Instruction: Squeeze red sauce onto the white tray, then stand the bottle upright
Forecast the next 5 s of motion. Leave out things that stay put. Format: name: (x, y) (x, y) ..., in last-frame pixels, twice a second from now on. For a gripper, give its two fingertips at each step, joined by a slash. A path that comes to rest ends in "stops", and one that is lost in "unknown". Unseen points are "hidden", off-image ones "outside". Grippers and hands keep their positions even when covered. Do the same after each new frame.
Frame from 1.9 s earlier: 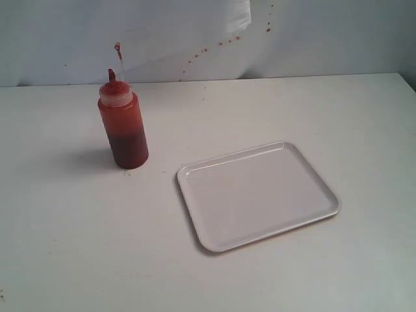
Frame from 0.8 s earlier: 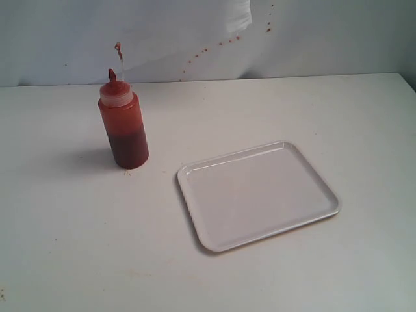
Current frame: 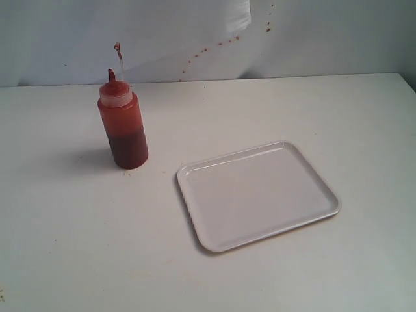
robot's left gripper: outside outside (63, 87)/(63, 87) (89, 98)/(89, 98) (94, 100)/(94, 100) (87, 96)/(102, 103) (76, 97)/(119, 117) (93, 138)/(131, 153) (116, 130)/(148, 149) (122, 132)/(152, 152) (128, 132)/(148, 146)

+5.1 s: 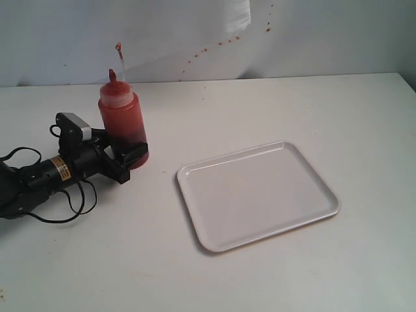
red sauce squeeze bottle: (124, 127) (131, 129) (131, 123) (137, 118) (182, 126) (203, 125) (206, 121) (205, 114) (205, 98) (208, 98) (211, 99)
robot's left gripper: (129, 132)/(149, 147) (135, 133)/(153, 152) (139, 122)/(155, 146) (135, 114)/(152, 146) (179, 108)/(192, 147) (189, 94)/(196, 131) (190, 86)/(193, 121) (196, 66)/(190, 97) (211, 60)/(193, 82) (213, 61)/(195, 82) (214, 65)/(196, 85)
robot's right gripper: outside outside outside outside outside outside (362, 67)/(391, 62) (234, 96)/(290, 76) (207, 121)/(251, 89) (197, 121)/(223, 100) (197, 123)/(223, 102)

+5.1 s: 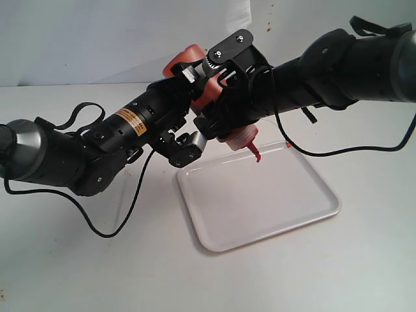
red sauce squeeze bottle: (212, 99) (212, 97) (213, 96) (213, 95) (213, 95) (213, 94) (214, 94) (215, 94) (215, 94) (214, 94) (205, 89)
robot's left gripper: (214, 64)/(197, 85) (214, 62)/(197, 83) (215, 55)/(199, 75) stops
robot's right gripper: (197, 123)/(223, 102) (198, 122)/(224, 101) (197, 122)/(229, 97) (198, 123)/(224, 101) (198, 123)/(224, 101) (194, 124)/(233, 92) (201, 123)/(226, 100) stops

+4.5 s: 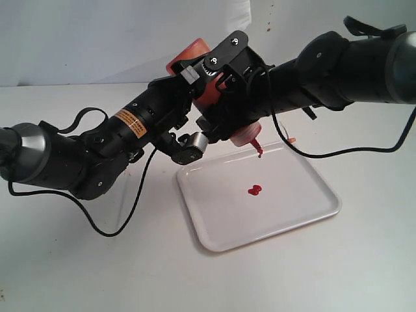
red sauce squeeze bottle: (214, 94) (205, 89) (196, 84) (187, 80) (148, 103) (101, 118) (87, 129) (93, 137) (98, 142) (101, 146) (101, 148)
robot's left gripper: (217, 56)/(201, 76) (217, 56)/(200, 76) (190, 50)/(181, 79) (161, 51)/(167, 85) (106, 95)/(137, 119) (99, 136)/(125, 149) (86, 150)/(110, 162) (93, 152)/(115, 162) (97, 153)/(118, 164) (103, 157)/(123, 171) (104, 158)/(124, 171)
robot's right gripper: (202, 124)/(225, 100) (201, 124)/(225, 101) (197, 121)/(234, 84) (257, 87)/(301, 61) (271, 103)/(313, 87) (224, 136)/(247, 115) (210, 173)/(232, 144) (221, 171)/(248, 142) (182, 178)/(210, 141) (119, 160)/(156, 126) (78, 150)/(112, 124)

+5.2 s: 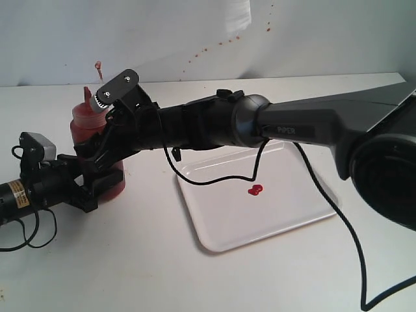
robot's left gripper: (104, 159)/(124, 173) (104, 159)/(124, 173) (94, 151)/(123, 172) (22, 158)/(50, 167) (12, 157)/(40, 165) (12, 157)/(40, 165) (4, 138)/(33, 153) (33, 110)/(58, 123) (3, 66)/(3, 66) outside outside
robot's right gripper: (76, 151)/(103, 128) (75, 152)/(102, 128) (71, 158)/(96, 132) (74, 156)/(100, 130) (68, 162)/(105, 125) (38, 101)/(89, 64) (106, 80)/(106, 80) (300, 56)/(300, 56) (386, 76)/(386, 76) stops

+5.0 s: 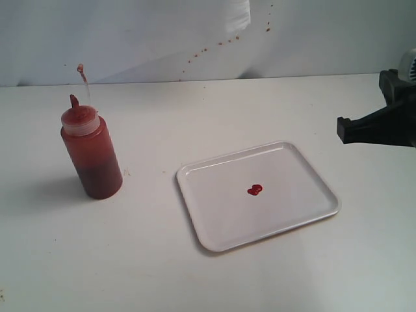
robot's right gripper: (387, 76)/(387, 76) (387, 76)/(387, 76) (387, 76)/(387, 76) (387, 76)/(387, 76) (387, 76)/(387, 76) (387, 76)/(387, 76) (413, 55)/(413, 55) outside outside outside outside

